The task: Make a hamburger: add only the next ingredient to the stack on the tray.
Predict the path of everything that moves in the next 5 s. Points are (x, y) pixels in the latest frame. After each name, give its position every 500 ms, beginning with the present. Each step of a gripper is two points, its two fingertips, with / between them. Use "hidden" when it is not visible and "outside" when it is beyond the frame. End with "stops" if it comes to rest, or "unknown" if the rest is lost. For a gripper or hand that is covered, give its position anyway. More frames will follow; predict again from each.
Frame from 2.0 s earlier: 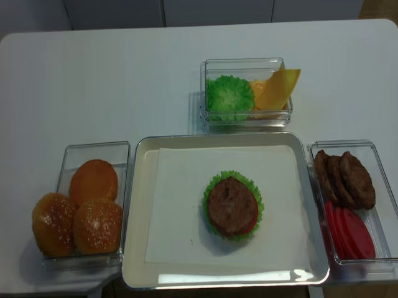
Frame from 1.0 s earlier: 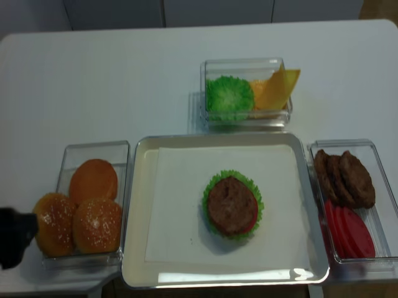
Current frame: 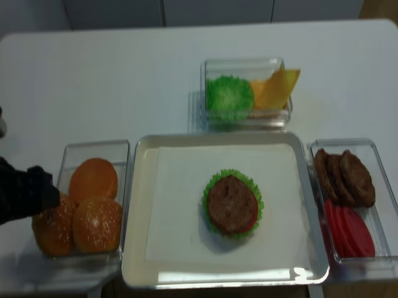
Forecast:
sesame top bun: (55, 225) (55, 226) (56, 226) (56, 225) (53, 215) (63, 185) (123, 157) (200, 162) (238, 179) (238, 182) (239, 186)
black robot gripper: (59, 199)/(45, 221) (63, 209)/(46, 226) (61, 216)/(47, 228) (57, 217)/(47, 226) (54, 207)/(44, 215) (62, 177)/(52, 185) (118, 150)/(108, 159) (196, 155)/(186, 164) (233, 168)/(224, 178) (233, 170)/(224, 181) (233, 172)/(224, 184)

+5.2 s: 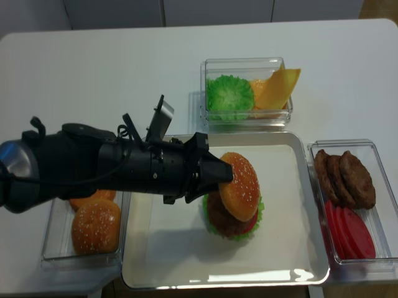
sesame top bun: (239, 187) (237, 190) (236, 192) (234, 195) (231, 197) (228, 197) (228, 200) stops
black robot gripper: (233, 173)/(224, 185) (231, 176)/(222, 188) (229, 179)/(220, 190) (229, 180)/(218, 194) (231, 180)/(215, 199) (230, 177)/(211, 198) (230, 184)/(211, 203) (228, 187)/(210, 204) (221, 189)/(201, 203) (194, 190)/(173, 199) (129, 214)/(109, 229)

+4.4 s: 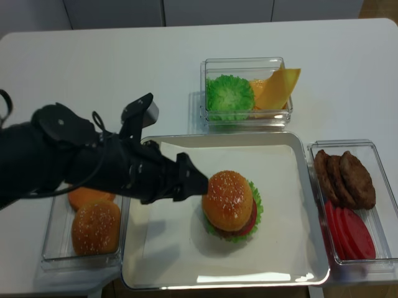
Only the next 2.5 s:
black robot gripper: (208, 186)/(185, 195) (141, 205)/(122, 218) (81, 256)/(57, 279) outside outside outside

